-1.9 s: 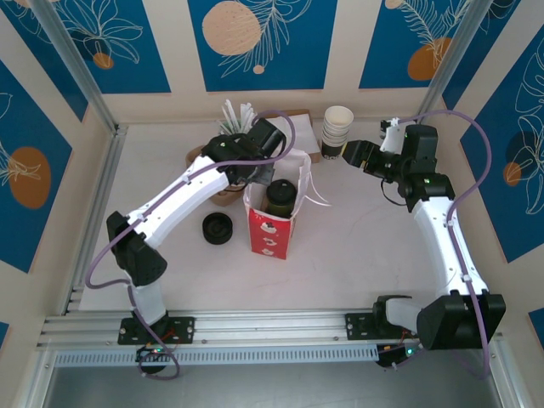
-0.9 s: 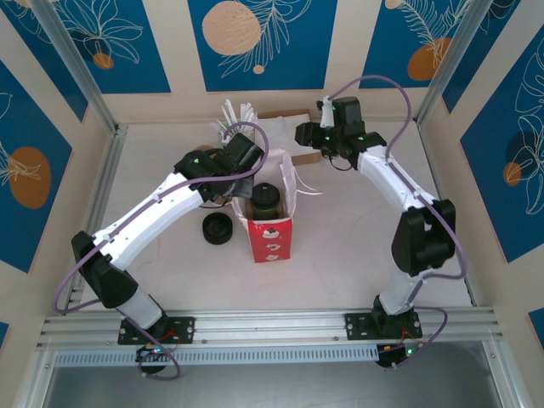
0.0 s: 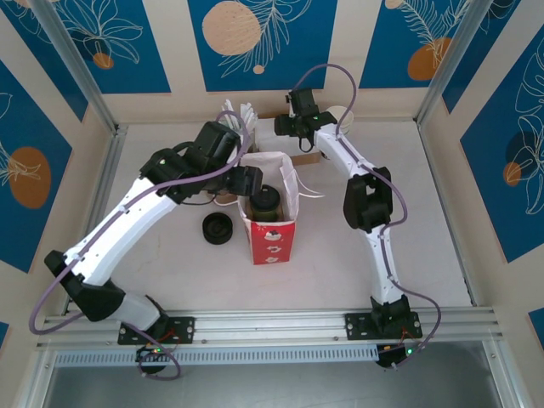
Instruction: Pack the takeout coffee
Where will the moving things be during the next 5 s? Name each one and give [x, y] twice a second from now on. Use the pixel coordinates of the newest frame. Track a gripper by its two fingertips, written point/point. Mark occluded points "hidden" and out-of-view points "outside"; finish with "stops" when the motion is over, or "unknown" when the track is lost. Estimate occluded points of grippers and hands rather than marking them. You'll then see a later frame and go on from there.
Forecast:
white paper napkin: [286, 136] [286, 136] [284, 135] [282, 135] [281, 133] [281, 118] [282, 93] [283, 80] [282, 117] [272, 150] [266, 171]
robot's left gripper: [234, 176]/[255, 180] [218, 165]/[245, 171] [205, 164]/[240, 170] [197, 164]/[233, 168] [197, 168]/[233, 171] [195, 169]/[231, 172] [190, 175]/[226, 178] [192, 180]/[227, 181] [185, 184]/[220, 183] stops
robot's right gripper: [280, 126]/[296, 125] [277, 140]/[294, 136] [277, 140]/[297, 135] [282, 137]/[293, 135] [286, 134]/[289, 134] [287, 112]/[287, 112] [293, 69]/[293, 69] [292, 70]/[292, 70] [294, 107]/[295, 108] [282, 146]/[282, 146] [278, 163]/[278, 163]

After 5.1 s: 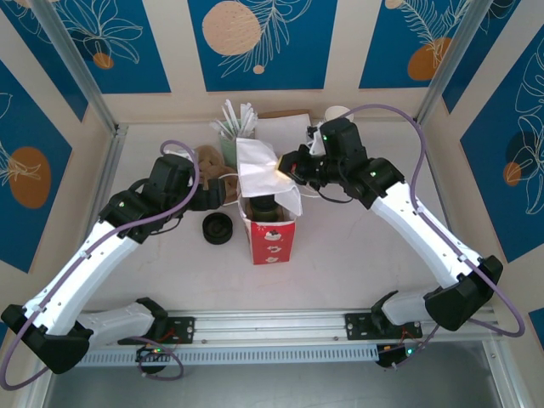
white paper napkin: [265, 174] [267, 180] [268, 185] [269, 189] [269, 190] [269, 193] stops
robot's left gripper: [182, 188]/[217, 186] [182, 189]/[217, 187] [180, 189]/[215, 188] [181, 189]/[216, 188] [184, 191]/[218, 189] [184, 192]/[218, 190] [184, 192]/[218, 190] [173, 173]/[209, 172] [143, 182]/[178, 178] [138, 204]/[169, 199] [156, 202]/[186, 201]
robot's right gripper: [278, 167]/[278, 167] [274, 181]/[275, 181] [274, 188]/[275, 188] [275, 191]/[275, 191] [277, 191]/[277, 191] [268, 190]/[282, 185] [263, 179]/[277, 175] [305, 147]/[325, 145] [359, 172]/[392, 180] [360, 196]/[389, 202] [347, 190]/[376, 192]

